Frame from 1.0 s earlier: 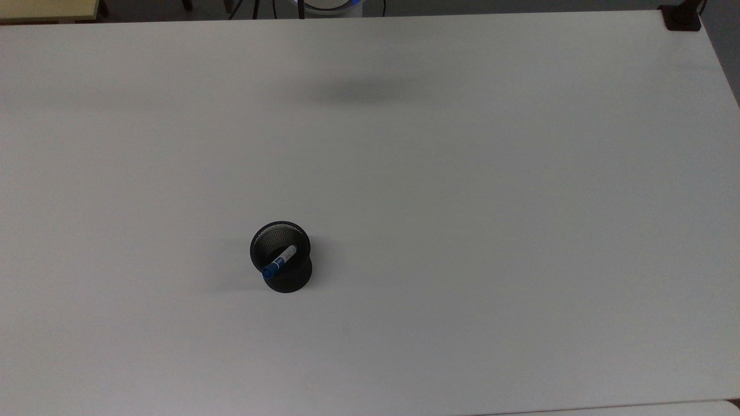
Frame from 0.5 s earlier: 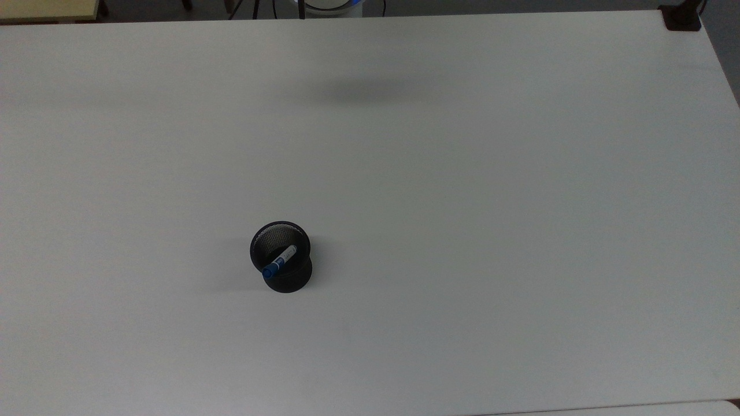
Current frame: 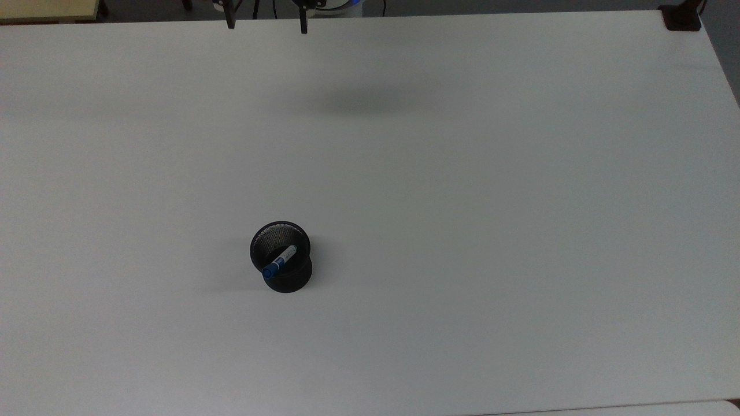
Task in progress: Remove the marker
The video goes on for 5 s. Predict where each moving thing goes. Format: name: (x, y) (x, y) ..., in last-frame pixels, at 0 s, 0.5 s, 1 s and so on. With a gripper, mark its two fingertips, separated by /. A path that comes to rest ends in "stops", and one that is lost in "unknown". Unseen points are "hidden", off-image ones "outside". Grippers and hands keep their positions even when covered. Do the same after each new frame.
blue-capped white marker: (280, 261) (280, 261) (280, 261) (280, 261) (280, 261) (279, 262) (270, 250) (268, 211) (354, 202) (393, 205) (393, 226)
gripper: (236, 26)/(302, 30) (236, 117)/(302, 122) (236, 213)/(296, 221) (242, 258)/(290, 266) (251, 273)/(285, 279) (261, 278)/(274, 281) (252, 275)/(264, 277) (246, 221)/(260, 224) (343, 212)/(356, 214) (388, 216)/(399, 216) (388, 223)/(413, 224)

